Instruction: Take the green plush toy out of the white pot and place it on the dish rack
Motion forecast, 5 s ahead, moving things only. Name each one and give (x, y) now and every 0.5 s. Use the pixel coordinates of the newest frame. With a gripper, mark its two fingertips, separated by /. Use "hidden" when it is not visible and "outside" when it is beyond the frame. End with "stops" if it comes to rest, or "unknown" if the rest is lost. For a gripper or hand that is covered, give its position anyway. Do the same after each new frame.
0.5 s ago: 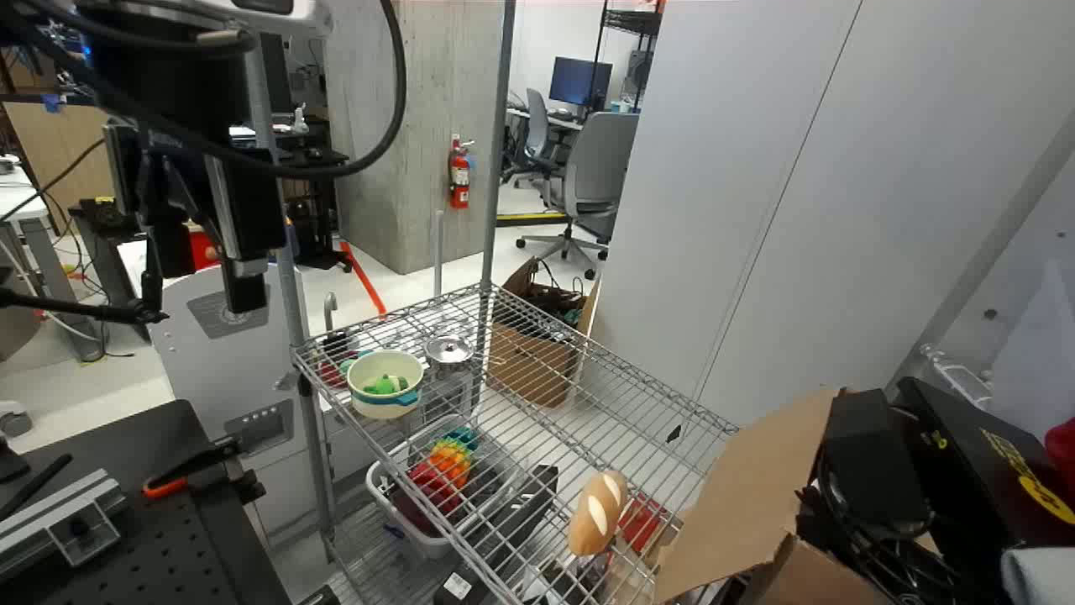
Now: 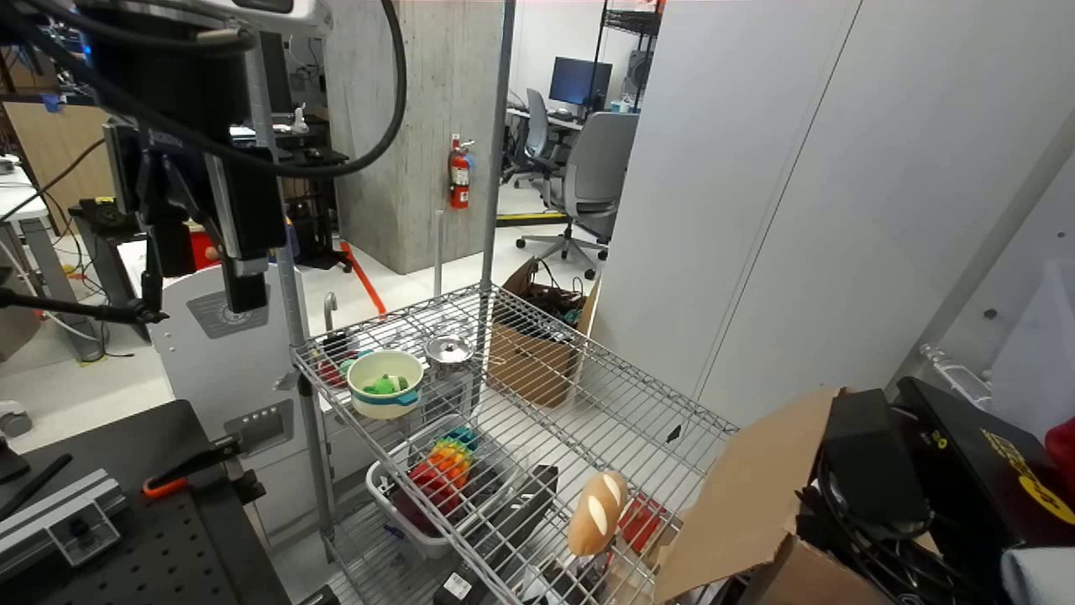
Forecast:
gripper: (249, 308)/(184, 278) (307, 371)/(249, 335) (351, 405)/(309, 376) (373, 365)/(339, 341) (401, 362)/(373, 339) (404, 373)/(379, 351) (404, 370)/(380, 347) (404, 366)/(382, 342) (398, 357)/(376, 333) (391, 374)/(378, 358) (394, 391)/(376, 371)

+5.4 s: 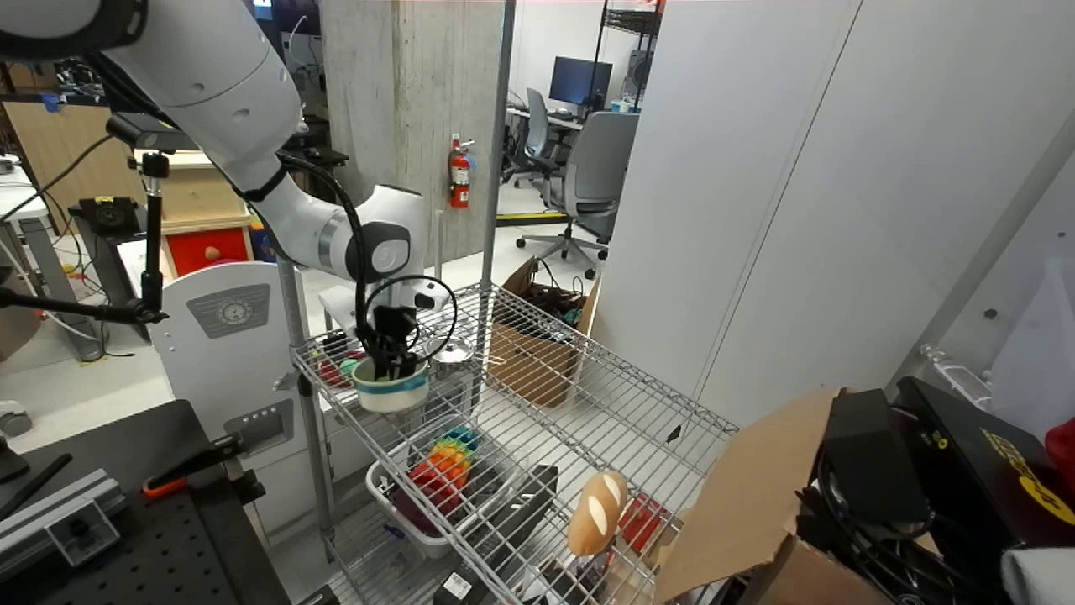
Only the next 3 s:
green plush toy: (385, 380) (380, 370) (375, 370) (374, 363) (420, 355) (494, 446) (502, 487)
gripper: (396, 398)/(382, 382) (390, 383)/(386, 379) (382, 383)/(379, 380) (379, 362)/(375, 360) (434, 360)/(431, 357) (512, 456)/(508, 451) (517, 494)/(512, 486)

